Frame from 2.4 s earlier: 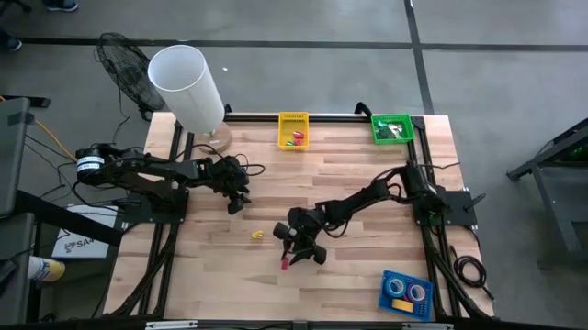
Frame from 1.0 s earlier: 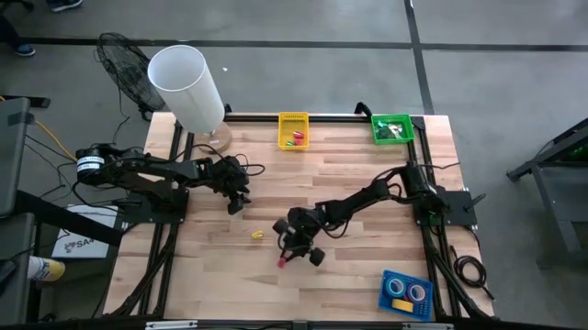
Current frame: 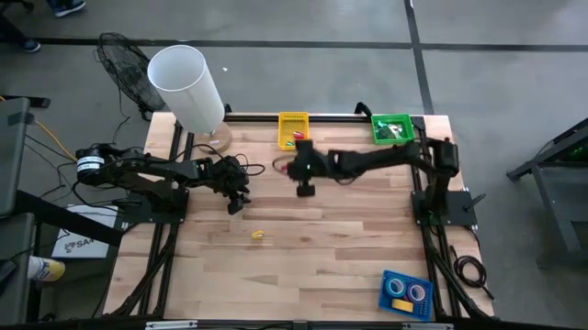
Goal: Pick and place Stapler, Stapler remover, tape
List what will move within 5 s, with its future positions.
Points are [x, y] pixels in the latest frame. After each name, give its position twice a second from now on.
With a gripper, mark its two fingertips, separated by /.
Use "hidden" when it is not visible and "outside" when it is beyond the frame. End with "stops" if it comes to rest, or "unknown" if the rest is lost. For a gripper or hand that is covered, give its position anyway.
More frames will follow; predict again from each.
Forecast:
small red stapler: [286, 169] [290, 159] [295, 148] [300, 138] stops
robot's right gripper: [288, 171]/[288, 167] [299, 136]/[300, 132] [298, 136]/[300, 129] [303, 142]/[305, 133] [321, 161]/[322, 153] [346, 173]/[346, 164] [357, 178]/[357, 168] [357, 185]/[357, 175] [365, 186]/[364, 175] stops

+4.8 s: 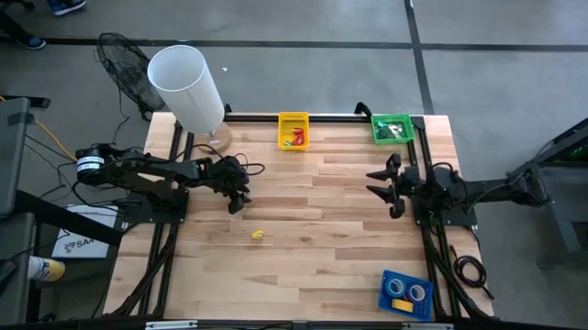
robot's left gripper: [249, 191]/[251, 200] [249, 191]/[251, 200] [249, 191]/[251, 200] [249, 192]/[251, 201] [249, 197]/[251, 205] [249, 219]/[249, 229] [249, 226]/[248, 237] [250, 228]/[249, 239] [250, 228]/[249, 240] [253, 232]/[252, 244] [255, 230]/[255, 242]
robot's right gripper: [366, 186]/[366, 176] [364, 188]/[365, 178] [364, 193]/[364, 183] stops

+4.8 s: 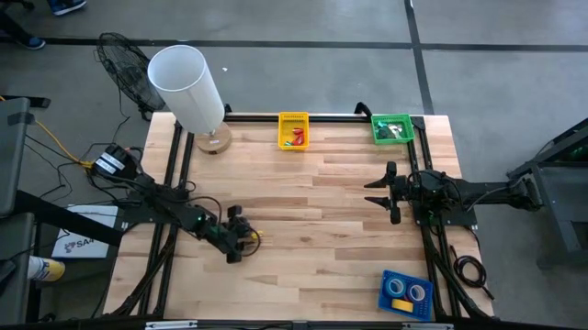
small yellow stapler: [257, 235] [257, 235] [257, 235] [257, 235] [259, 231] [271, 208] [282, 167] [292, 139] hidden hidden hidden
robot's left gripper: [254, 231]/[254, 243] [257, 228]/[257, 240] [258, 226]/[258, 238] [258, 231]/[259, 239] [259, 233]/[259, 236] [269, 209]/[270, 212] [283, 168]/[284, 171] [289, 128]/[291, 130] [289, 124]/[292, 127] [288, 124]/[294, 127] [291, 124]/[300, 132]

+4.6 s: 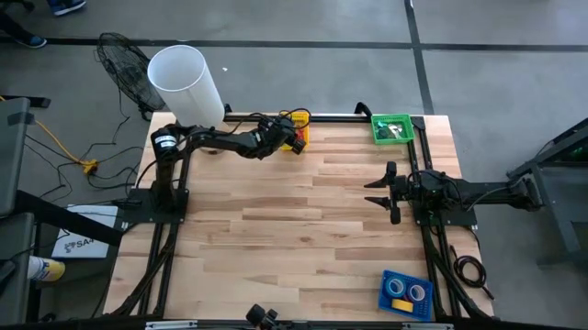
robot's left gripper: [287, 123]/[294, 128] [294, 126]/[302, 134] [280, 137]/[286, 146] [250, 143]/[255, 152] [240, 148]/[245, 157] [237, 156]/[241, 165] [234, 164]/[237, 174] stops

